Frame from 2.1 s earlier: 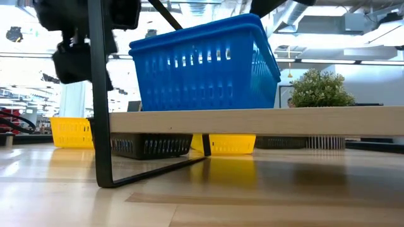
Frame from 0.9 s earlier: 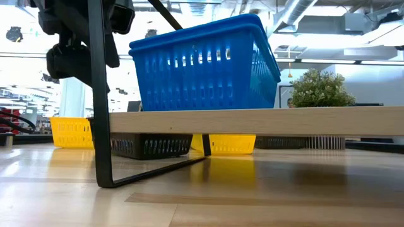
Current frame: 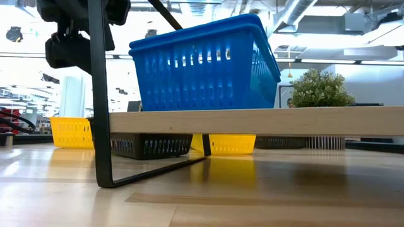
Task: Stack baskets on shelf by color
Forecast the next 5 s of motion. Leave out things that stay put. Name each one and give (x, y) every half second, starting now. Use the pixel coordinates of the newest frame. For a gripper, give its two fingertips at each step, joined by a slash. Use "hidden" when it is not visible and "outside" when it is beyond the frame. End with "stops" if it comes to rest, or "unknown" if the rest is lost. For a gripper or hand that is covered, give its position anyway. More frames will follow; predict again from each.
robot's left gripper: (102, 78)/(109, 53) (106, 75)/(117, 57) (132, 97)/(143, 87) (140, 99)/(150, 87) (148, 99)/(158, 86) (136, 106)/(143, 86) (138, 103)/(145, 84) (141, 98)/(147, 76) (123, 60)/(126, 37) (118, 9)/outside (126, 52)/(134, 39)
robot's right gripper: outside (257, 51)/(259, 53) (258, 47)/(260, 50) (263, 42)/(264, 44) (266, 38)/(267, 41) (265, 37)/(266, 40) (260, 39)/(261, 42) (249, 36)/(250, 38) (235, 29)/(239, 33) (231, 42)/(239, 49) (227, 45)/(234, 52)

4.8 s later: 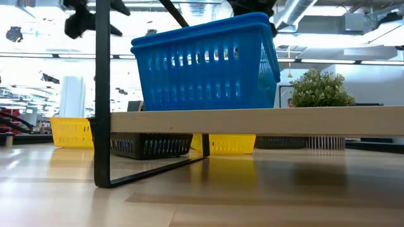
robot's left gripper: (122, 37)/(130, 20) (128, 68)/(136, 58) (128, 108)/(136, 104) (112, 105)/(125, 103) (127, 126)/(140, 120) (146, 122)/(157, 114) stops
robot's right gripper: (226, 47)/(234, 55) (226, 40)/(232, 47) (212, 39)/(219, 46) (184, 59)/(192, 67) (191, 69)/(199, 75) (200, 86)/(210, 92) (186, 110)/(196, 113) (189, 126)/(199, 127) (194, 127)/(199, 128) (193, 127)/(200, 128) (194, 132)/(201, 132)

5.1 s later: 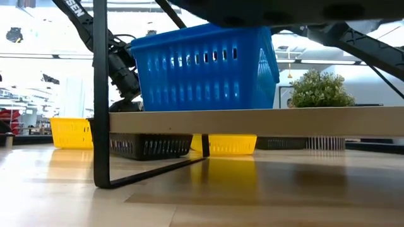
blue plastic basket: hidden hidden hidden (236, 24) (235, 17) (228, 13) (216, 20) (211, 34) (209, 50) stops
yellow plastic basket: (223, 135) (231, 135) (238, 135) stops
robot's left gripper: (147, 121)/(158, 113) (147, 121)/(158, 113) (150, 100)/(160, 91) (149, 65)/(157, 52) stops
robot's right gripper: (195, 133)/(202, 134) (200, 129)/(201, 129) (203, 102)/(203, 102) (246, 43)/(246, 44) (274, 9)/(274, 10) (255, 26)/(255, 28) (249, 51)/(249, 53) (253, 60)/(253, 64) (254, 58)/(256, 70) (273, 71)/(281, 78) (250, 111)/(261, 114)

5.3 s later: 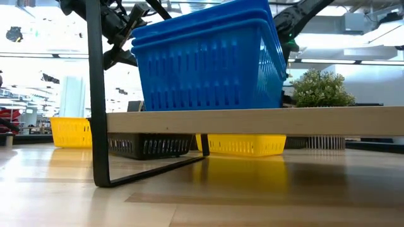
black plastic basket: (281, 134) (281, 134) (269, 110) (332, 50) (350, 36) (357, 40) (362, 48) (359, 59) (361, 57) stops
robot's right gripper: (253, 131)/(264, 132) (255, 144)/(262, 145) (253, 95)/(253, 95) (327, 10)/(327, 10) outside outside outside outside outside outside (235, 24)/(244, 30)

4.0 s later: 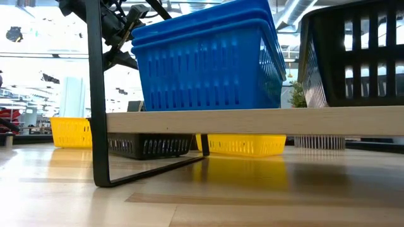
yellow plastic basket: (241, 135) (241, 135) (241, 135) (241, 135) (244, 134) (246, 132) (254, 128) (306, 69) hidden hidden hidden
robot's left gripper: (145, 70)/(155, 57) (146, 68)/(155, 54) (142, 71)/(151, 57) (140, 73)/(150, 60) (139, 75)/(149, 62) stops
robot's right gripper: outside outside (235, 24)/(244, 30) (273, 65)/(273, 68) (290, 118)/(277, 117) (286, 135)/(275, 133) (282, 132)/(281, 131) (311, 56)/(311, 56) outside outside outside

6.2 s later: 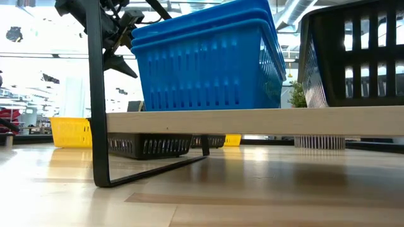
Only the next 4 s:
robot's left gripper: (137, 76)/(147, 64) (136, 76)/(147, 64) (133, 79)/(145, 68) (133, 79)/(145, 68) (133, 79)/(144, 68) (133, 79)/(144, 68) (132, 79)/(143, 69) (130, 80)/(142, 72) (148, 98)/(155, 94)
robot's right gripper: outside (242, 21)/(242, 25) (225, 82)/(227, 83) (226, 108)/(231, 109) (229, 111)/(238, 112) (234, 119)/(244, 121) (232, 137)/(241, 139) (227, 124)/(233, 126) (219, 79)/(225, 83)

